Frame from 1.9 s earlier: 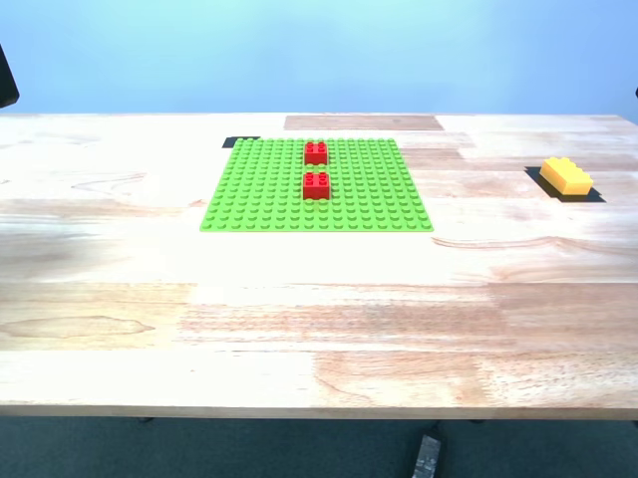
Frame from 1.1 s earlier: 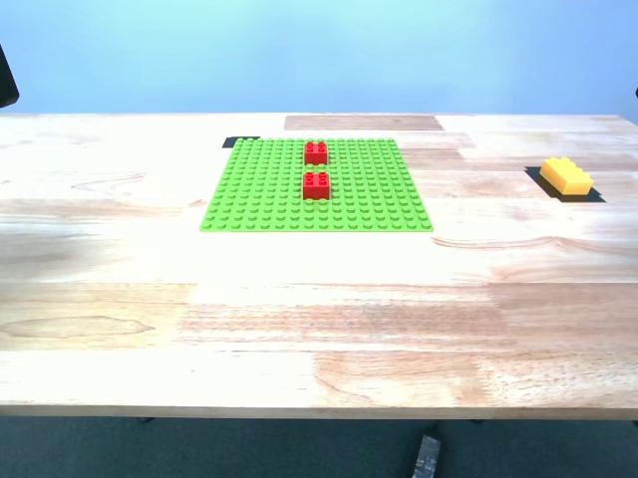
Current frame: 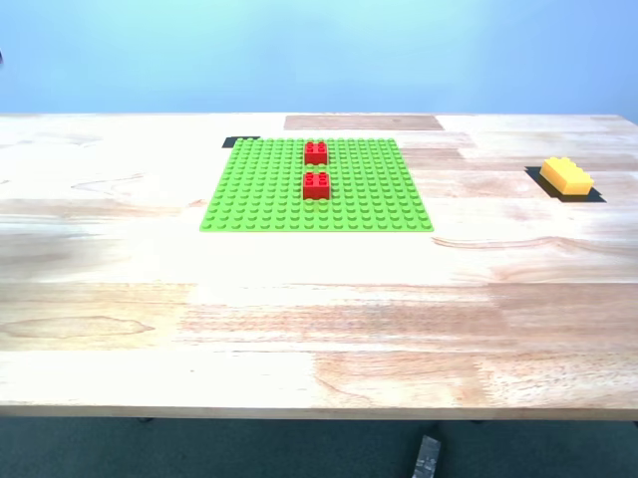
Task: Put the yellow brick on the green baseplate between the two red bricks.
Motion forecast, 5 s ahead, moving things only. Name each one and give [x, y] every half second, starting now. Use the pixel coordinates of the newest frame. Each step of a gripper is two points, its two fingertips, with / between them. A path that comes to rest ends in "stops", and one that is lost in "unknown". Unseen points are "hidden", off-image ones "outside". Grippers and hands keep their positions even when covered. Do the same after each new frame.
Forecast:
yellow brick: [566, 176] [566, 176] [566, 176] [566, 176] [566, 176] [566, 176] [567, 176] [568, 163] [557, 135] [488, 73] [394, 60]
right gripper: outside outside outside [596, 109]/[631, 109] [562, 140]/[601, 140] [546, 167]/[586, 166] [551, 174]/[580, 171] [553, 160]/[580, 154] [542, 132]/[568, 124] [478, 74]/[495, 63] [388, 64]/[398, 53]

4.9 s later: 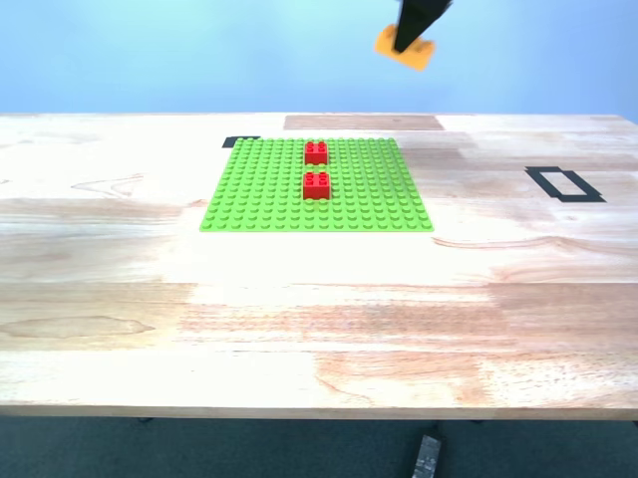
yellow brick: [405, 48] [351, 107] [335, 135] [319, 164] stops
right gripper: [398, 52]/[410, 41] [347, 114]/[351, 101] [331, 143]/[335, 129] [316, 172]/[319, 158] [316, 173]/[319, 159] [315, 174]/[318, 160] [314, 176]/[317, 158] [312, 157]/[316, 140] [312, 146]/[315, 136] [312, 142]/[314, 138] [314, 155]/[316, 151]

